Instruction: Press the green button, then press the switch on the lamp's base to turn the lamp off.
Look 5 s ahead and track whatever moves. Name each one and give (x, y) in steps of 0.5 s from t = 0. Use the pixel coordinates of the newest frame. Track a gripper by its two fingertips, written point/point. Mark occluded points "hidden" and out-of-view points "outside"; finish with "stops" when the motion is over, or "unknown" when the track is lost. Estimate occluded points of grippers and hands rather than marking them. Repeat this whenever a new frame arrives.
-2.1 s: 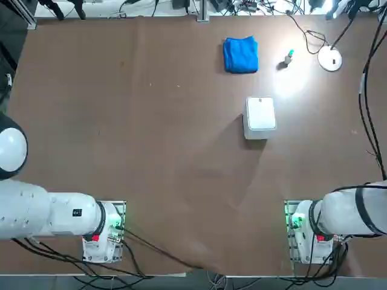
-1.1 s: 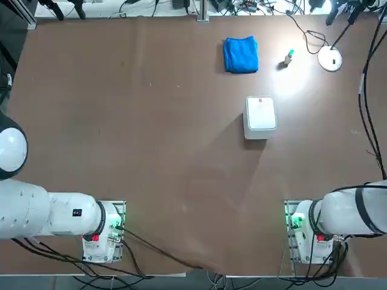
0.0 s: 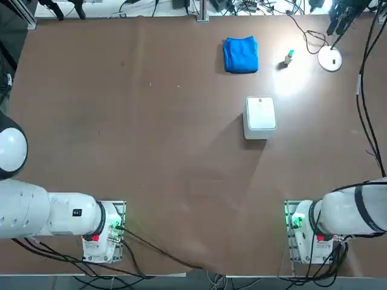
right gripper: (329, 34)/(339, 34) (331, 35)/(336, 35) (322, 35)/(326, 35) (310, 35)/(313, 35) (298, 37)/(301, 37) (288, 47)/(291, 47) stops

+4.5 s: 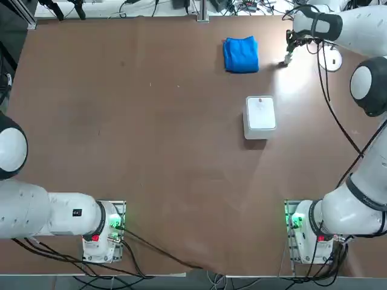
right gripper: (288, 51)/(291, 52) (289, 49)/(292, 50) (290, 47)/(293, 48) (294, 44)/(297, 45) (307, 40)/(311, 41) (320, 40)/(324, 41) (332, 53)/(337, 53) (341, 62)/(345, 63) (341, 67)/(344, 68) (339, 66)/(342, 68) (337, 63)/(340, 64)

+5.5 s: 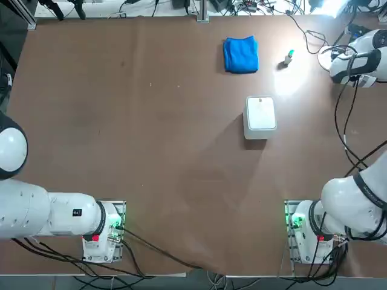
right gripper: (334, 61)/(337, 62) (333, 60)/(336, 62) (333, 61)/(336, 62) (333, 61)/(336, 63) (333, 62)/(336, 63) (333, 62)/(336, 63) (333, 61)/(336, 62) (334, 61)/(337, 62) (343, 64)/(347, 65) (344, 62)/(353, 63) (337, 38)/(354, 39)

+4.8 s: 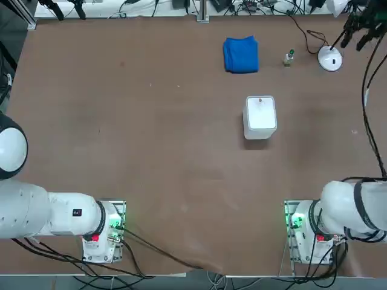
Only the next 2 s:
right gripper: (343, 47)/(358, 50) (330, 29)/(350, 29) (316, 24)/(337, 22) (322, 24)/(343, 22) (328, 27)/(351, 25)

